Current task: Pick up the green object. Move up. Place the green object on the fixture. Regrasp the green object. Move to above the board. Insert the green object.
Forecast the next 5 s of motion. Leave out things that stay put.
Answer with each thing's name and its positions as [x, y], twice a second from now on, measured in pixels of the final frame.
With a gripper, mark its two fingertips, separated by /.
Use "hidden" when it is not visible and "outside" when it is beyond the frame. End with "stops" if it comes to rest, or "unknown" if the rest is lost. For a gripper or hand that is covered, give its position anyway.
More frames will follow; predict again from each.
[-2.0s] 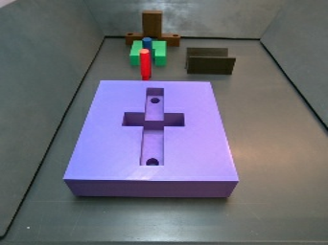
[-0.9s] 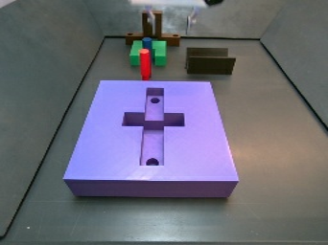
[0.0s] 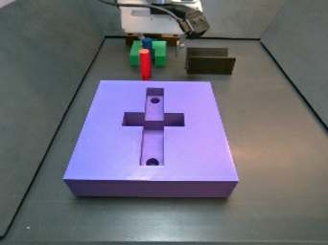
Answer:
green U-shaped block: [148, 53] [148, 53] [148, 52] [148, 51] [150, 50] [150, 44] [149, 38] [150, 28] [158, 11] [174, 1] [185, 2]
gripper: [176, 55]/[148, 55] [175, 61]/[147, 60] [170, 61]/[152, 61] [166, 61]/[154, 60] [168, 59]/[155, 59] [167, 60]/[155, 60] [168, 44]/[155, 44] [170, 37]/[156, 37] [178, 14]/[164, 15] outside/[180, 1] outside/[192, 0]

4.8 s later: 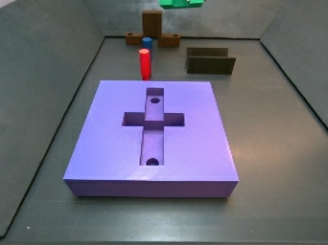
green U-shaped block: [182, 1] [190, 5] [197, 17] [206, 29] [215, 41] [217, 48] [217, 53] stops
gripper: outside/[188, 0] [213, 3]/[197, 4] [220, 16]/[204, 17] [230, 34]/[214, 35] [239, 42]/[223, 42] [242, 50]/[226, 51] [257, 44]/[222, 45] [284, 16]/[245, 19] [290, 3]/[254, 7] outside outside

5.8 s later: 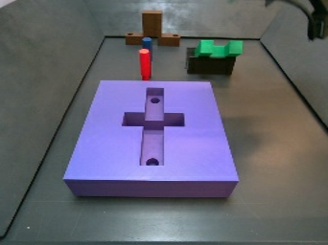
green U-shaped block: [217, 53] [217, 53] [217, 53] [217, 53] [218, 52] [220, 51] [220, 50] [222, 49] [225, 37] [231, 6] hidden
gripper: [266, 3]/outside [262, 27]/[228, 29] [257, 38]/[224, 42] [254, 45]/[221, 48] [251, 50]/[219, 51] [242, 49]/[227, 49] [244, 46]/[229, 46] [243, 48]/[229, 48] [245, 47]/[230, 48] outside outside

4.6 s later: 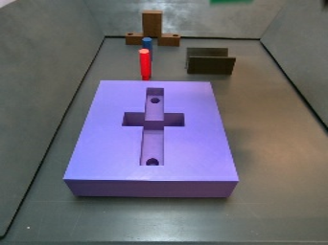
green U-shaped block: [232, 0] hidden hidden hidden hidden [178, 27] [172, 51] [165, 78] [158, 91] [151, 94] [151, 95]
gripper: outside outside outside outside outside [217, 5]/[184, 4] [210, 56]/[184, 56] [201, 70]/[176, 70] [194, 85]/[169, 85] [187, 88]/[162, 88] [186, 89]/[162, 89]

